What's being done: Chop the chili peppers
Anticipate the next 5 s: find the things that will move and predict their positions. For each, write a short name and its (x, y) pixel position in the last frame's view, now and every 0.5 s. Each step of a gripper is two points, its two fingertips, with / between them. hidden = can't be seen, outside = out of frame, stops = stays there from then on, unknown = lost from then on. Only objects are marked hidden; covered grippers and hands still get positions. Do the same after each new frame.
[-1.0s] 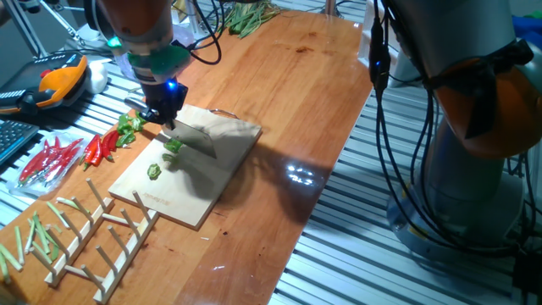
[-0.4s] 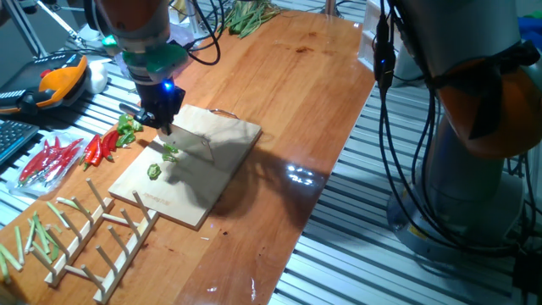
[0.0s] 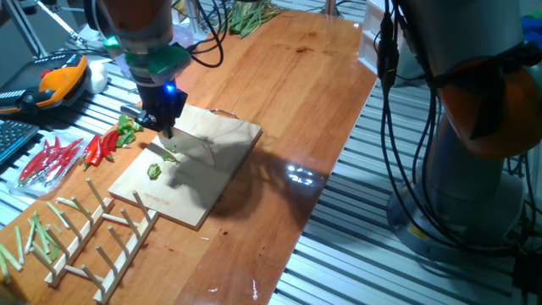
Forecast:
steel cleaver: (176, 139) (176, 140) (176, 141) (176, 141) (168, 142) (130, 140) (103, 146) (98, 158) (98, 165) (102, 176) (107, 186)
gripper: (166, 134)/(167, 133) (168, 137)/(168, 137) (167, 138)/(168, 137) (167, 138)/(168, 137) (165, 139)/(166, 138) (128, 136)/(129, 135) (94, 137)/(95, 136) (82, 151)/(83, 150) (82, 159)/(83, 159) (84, 168)/(85, 167) (91, 180)/(91, 179)

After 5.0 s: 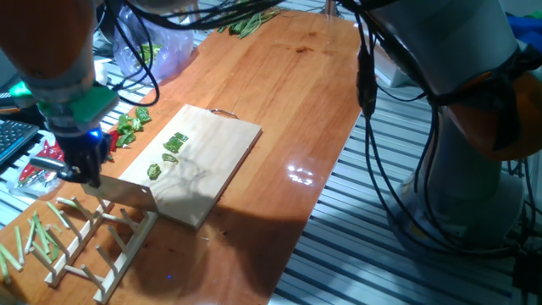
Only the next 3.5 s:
steel cleaver: (107, 186) (110, 196) (114, 202) (115, 204) (113, 208) stops
gripper: (92, 181)/(92, 180) (99, 193)/(100, 192) (100, 196)/(100, 195) (101, 197)/(101, 197) (96, 199)/(102, 191) (85, 186)/(96, 177) (98, 153)/(98, 153) (108, 123)/(108, 123)

